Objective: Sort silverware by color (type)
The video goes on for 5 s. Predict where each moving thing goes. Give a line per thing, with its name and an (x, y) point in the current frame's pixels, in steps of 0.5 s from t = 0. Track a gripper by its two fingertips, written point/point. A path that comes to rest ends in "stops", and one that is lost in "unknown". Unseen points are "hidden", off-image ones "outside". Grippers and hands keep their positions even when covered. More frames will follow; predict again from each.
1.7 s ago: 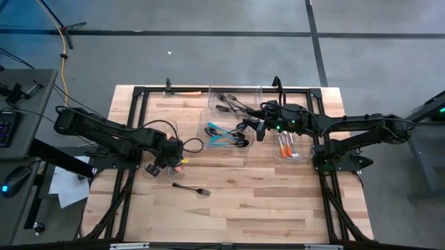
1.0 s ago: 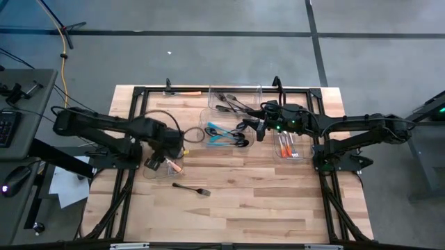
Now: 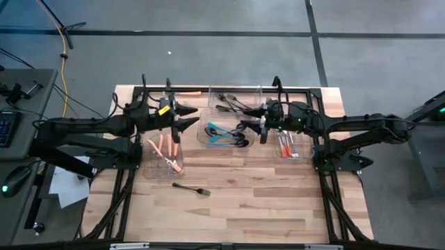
peach-handled fork: (183, 93) (183, 93) (183, 93) hidden hidden hidden hidden hidden hidden hidden (189, 106)
robot's left gripper: (198, 110)/(199, 118) (197, 106)/(199, 113) (192, 79)/(196, 82) (197, 92)/(197, 92) (193, 88)/(193, 88) (189, 91)/(189, 91) (191, 92)/(191, 92) (193, 95)/(193, 95) (197, 105)/(197, 105) (194, 101)/(194, 101) (185, 82)/(186, 82)

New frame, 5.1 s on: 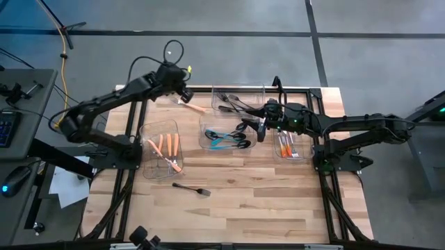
peach-handled fork: (189, 106) (189, 106) (189, 106) (189, 106) (189, 106) (188, 108) (187, 87) (194, 78) (199, 89) (199, 102) (199, 115)
robot's left gripper: (184, 82)/(185, 83) (186, 79)/(192, 86) (193, 88)/(197, 96) (195, 104)/(195, 112) (195, 107)/(195, 114) (194, 110)/(194, 111) (190, 91)/(190, 92) (197, 58)/(198, 59) (202, 98)/(202, 99) (202, 108)/(202, 110) (200, 109)/(200, 110)
robot's right gripper: (242, 119)/(246, 112) (243, 117)/(246, 110) (245, 110)/(250, 104) (246, 109)/(251, 103) (246, 109)/(251, 103) (246, 109)/(251, 103) (246, 109)/(251, 103) (244, 113)/(249, 106) (241, 124)/(243, 116) stops

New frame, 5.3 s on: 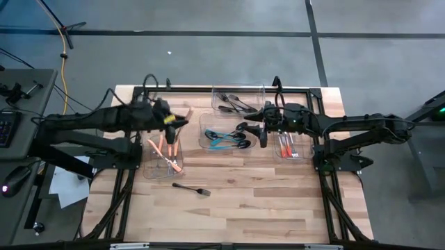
peach-handled fork: (184, 124) (163, 138) (161, 151) (161, 154) stops
robot's left gripper: (187, 119)/(188, 120) (167, 128)/(168, 128) (161, 145)/(163, 146) (159, 147)/(164, 148) (158, 147)/(165, 149) (163, 135)/(168, 140) (181, 102)/(184, 110) (209, 108)/(209, 117) (210, 116)/(209, 122) (210, 116)/(209, 122) (211, 120)/(211, 127)

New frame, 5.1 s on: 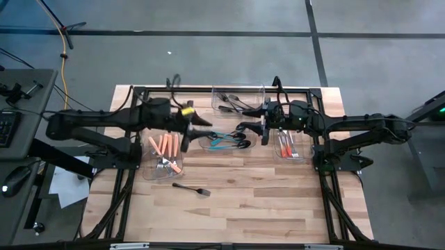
black fork: (192, 189) (192, 189) hidden (192, 189) (192, 189) (192, 189) (192, 189) (192, 188) (192, 187) (202, 180) (215, 147)
robot's left gripper: (212, 126)/(212, 133) (220, 168)/(219, 175) (205, 188)/(203, 194) (205, 188)/(203, 195) (205, 188)/(203, 195) (205, 186)/(203, 196) (206, 186)/(203, 196) (205, 187)/(202, 195) (205, 188)/(204, 191) (212, 181)/(212, 185) (226, 140)/(226, 146)

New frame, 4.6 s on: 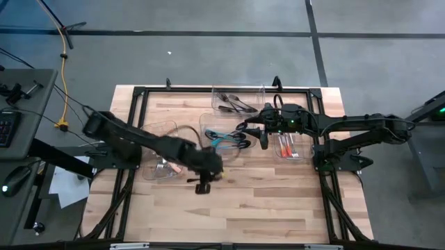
black fork: (205, 178) (217, 139) (220, 123) (212, 115) (212, 115) (215, 117) (216, 118) (217, 118) (241, 113) (254, 114) (254, 108)
robot's left gripper: (217, 176)/(217, 180) (224, 131)/(224, 136) (222, 114)/(223, 118) (213, 107)/(212, 110) (212, 106)/(212, 110) (218, 109)/(217, 113) (217, 106)/(217, 111) (218, 107)/(217, 113) (201, 97)/(202, 105) (190, 106)/(190, 108) (190, 105)/(190, 105)
robot's right gripper: (243, 130)/(244, 122) (243, 130)/(244, 121) (243, 130)/(244, 121) (233, 124)/(235, 116) (218, 121)/(220, 113) (214, 124)/(216, 117) (215, 123)/(216, 120) (216, 121)/(217, 121) (237, 116)/(237, 116) (253, 117)/(253, 117) (255, 115)/(255, 115)

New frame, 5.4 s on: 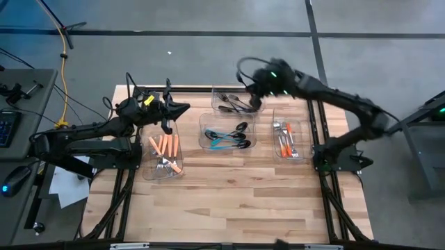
black fork: (246, 87) (234, 101) (233, 106) stops
robot's left gripper: (190, 105)/(190, 105) (190, 105)/(190, 105) (190, 105)/(190, 105) (190, 105)/(190, 105) (190, 105)/(190, 105) (190, 105)/(190, 105) (190, 105)/(190, 105) (191, 108)/(191, 108) (193, 114)/(193, 114) (192, 123)/(192, 123) (177, 120)/(177, 120)
robot's right gripper: (247, 90)/(247, 90) (240, 98)/(240, 98) (240, 104)/(240, 104) (239, 104)/(239, 104) (240, 106)/(241, 101) (251, 112)/(252, 107) (256, 117)/(258, 112) (260, 117)/(260, 111) (260, 114)/(260, 114) stops

